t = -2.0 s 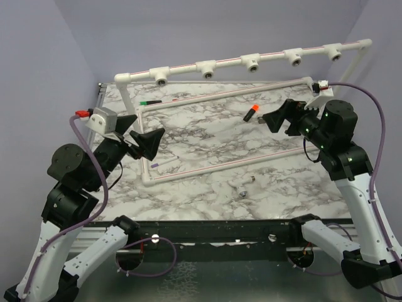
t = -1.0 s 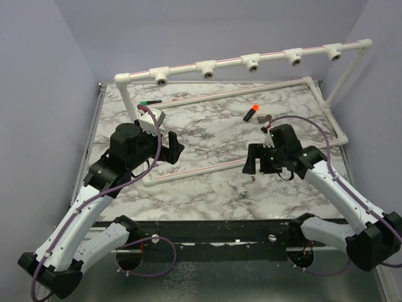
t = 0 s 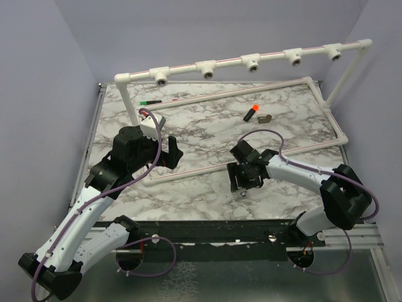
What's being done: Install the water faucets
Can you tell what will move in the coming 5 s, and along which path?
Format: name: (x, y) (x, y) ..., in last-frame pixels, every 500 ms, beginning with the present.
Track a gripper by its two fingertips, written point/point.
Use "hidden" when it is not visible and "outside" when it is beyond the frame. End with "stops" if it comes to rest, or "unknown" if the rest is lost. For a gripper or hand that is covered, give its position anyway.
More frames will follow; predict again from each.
white faucet with chrome knob: (242, 187) (241, 186) (240, 184) (227, 170) (214, 175) (205, 184) (201, 190) (200, 191) (201, 192) stops
robot's left gripper: (161, 144)/(183, 152) (161, 147)/(182, 155) (160, 145)/(182, 153) (160, 141)/(182, 149) (169, 147)/(190, 153) (182, 160)/(198, 167) (192, 180)/(199, 184) (196, 183)/(198, 184) stops
robot's right gripper: (233, 190)/(246, 188) (235, 190)/(243, 189) (233, 187)/(241, 185) (222, 173)/(228, 167) (214, 185)/(212, 175) (208, 194)/(202, 185) (203, 193)/(197, 185) (204, 195)/(197, 187) (205, 195)/(199, 187) (206, 196)/(201, 187) (213, 196)/(204, 171)

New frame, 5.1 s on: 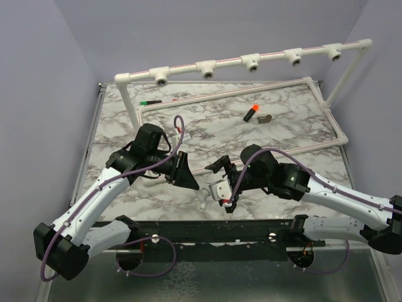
white faucet with chrome knob: (203, 194) (202, 176) (201, 157) (200, 143) (200, 139) (200, 140) (200, 141) (200, 142) (201, 143) (201, 146) (202, 150)
robot's left gripper: (197, 185)/(199, 186) (196, 174)/(199, 176) (194, 150)/(197, 151) (190, 142)/(193, 143) (189, 138)/(191, 141) (189, 139)/(190, 143) (190, 141)/(191, 145) (190, 143)/(191, 147) (189, 143)/(191, 147) (185, 136)/(193, 149) (186, 139)/(197, 153)
robot's right gripper: (213, 195)/(205, 169) (217, 175)/(224, 149) (213, 171)/(230, 154) (208, 155)/(218, 147) (203, 151)/(203, 146) (205, 150)/(200, 146) (204, 149)/(201, 147) (204, 149)/(202, 148) (204, 149)/(203, 148) (206, 152)/(205, 150) (206, 157)/(206, 155)

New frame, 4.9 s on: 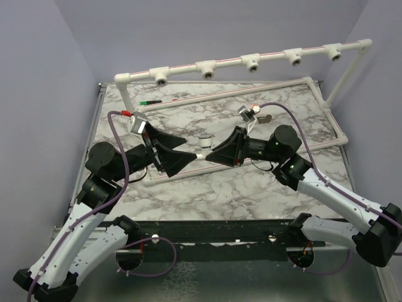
white faucet with chrome knob: (202, 150) (202, 152) (202, 156) (203, 159) stops
robot's left gripper: (186, 138)/(196, 153) (192, 155)/(201, 165) (196, 164)/(201, 170) (197, 163)/(200, 167) stops
robot's right gripper: (206, 157)/(206, 155) (207, 159)/(207, 156) (206, 162)/(206, 160) (207, 165)/(207, 163) (208, 165)/(208, 163) (209, 163)/(209, 162) (209, 163)/(209, 162) (213, 165)/(212, 162) stops

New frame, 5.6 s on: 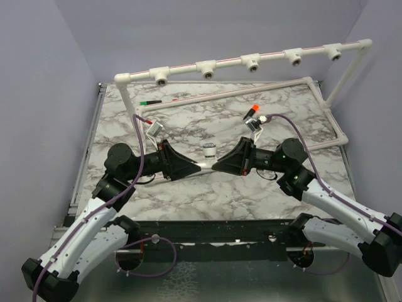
white faucet with chrome knob: (207, 159) (209, 155) (212, 149) (215, 144) (213, 145) (209, 140) (202, 132) (198, 133) (192, 137) (185, 140) (177, 138)
white pipe frame with five sockets: (242, 112) (242, 112) (242, 112) (242, 112) (242, 112) (242, 113) (241, 116) (240, 122) (240, 127) stops
robot's left gripper: (198, 162)/(201, 166) (187, 131)/(200, 139) (165, 69)/(187, 75) (135, 42)/(158, 43) (123, 42)/(143, 42) (123, 59)/(142, 58) (121, 71)/(140, 69) (128, 85)/(146, 82) (133, 94)/(154, 91) (123, 89)/(147, 84) (132, 89)/(155, 83)
robot's right gripper: (212, 165)/(212, 164) (218, 158)/(218, 156) (223, 153)/(224, 151) (222, 151)/(222, 149) (220, 152)/(220, 150) (219, 144)/(220, 142) (211, 134)/(213, 131) (204, 135)/(207, 133) (195, 154)/(198, 151) (188, 150)/(192, 147) (180, 148)/(184, 146)

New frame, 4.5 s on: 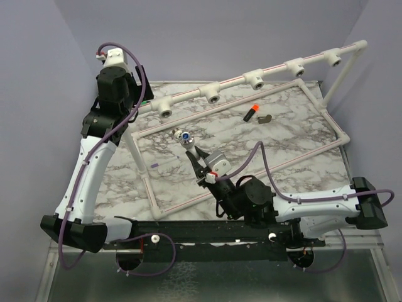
white faucet with chrome knob: (185, 140) (177, 138) (173, 135) (172, 132) (172, 130) (171, 129) (170, 128) (172, 127) (174, 127) (176, 130) (176, 133)
robot's left gripper: (123, 89)/(147, 83) (132, 89)/(155, 83) (130, 89)/(155, 82) (128, 90)/(155, 82) (128, 90)/(154, 82) (128, 90)/(154, 82) (128, 90)/(154, 82) (128, 89)/(154, 81) (124, 93)/(149, 79) (120, 99)/(141, 80) (116, 104)/(136, 82)
robot's right gripper: (188, 150)/(192, 147) (180, 148)/(184, 146) (176, 144)/(180, 142) (175, 140)/(178, 138) (175, 140)/(179, 137) (175, 138)/(179, 136) (174, 137)/(177, 135) (173, 136)/(177, 134) (174, 136)/(178, 135) (175, 140)/(180, 140) (174, 143)/(180, 143)

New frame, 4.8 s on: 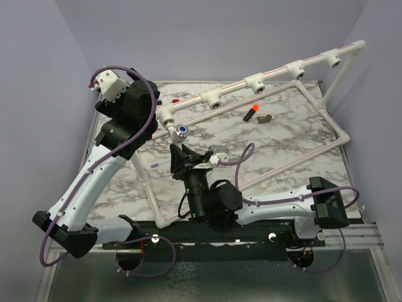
white faucet with chrome knob: (177, 133) (174, 133) (172, 128) (171, 127) (173, 127) (175, 127) (174, 128) stops
robot's left gripper: (118, 103)/(138, 82) (115, 100)/(135, 78) (112, 101)/(136, 82) (106, 105)/(130, 85) (106, 104)/(130, 85) (106, 104)/(131, 85) (111, 105)/(137, 87) (113, 108)/(139, 90) (107, 113)/(133, 93) stops
robot's right gripper: (175, 142)/(180, 142) (173, 143)/(178, 143) (170, 137)/(175, 136) (170, 137)/(175, 135) (170, 137)/(175, 136) (171, 137)/(174, 138) (169, 137)/(170, 140) (166, 137)/(166, 140) (164, 136)/(164, 140) (161, 136)/(161, 144) (163, 142)/(167, 150)

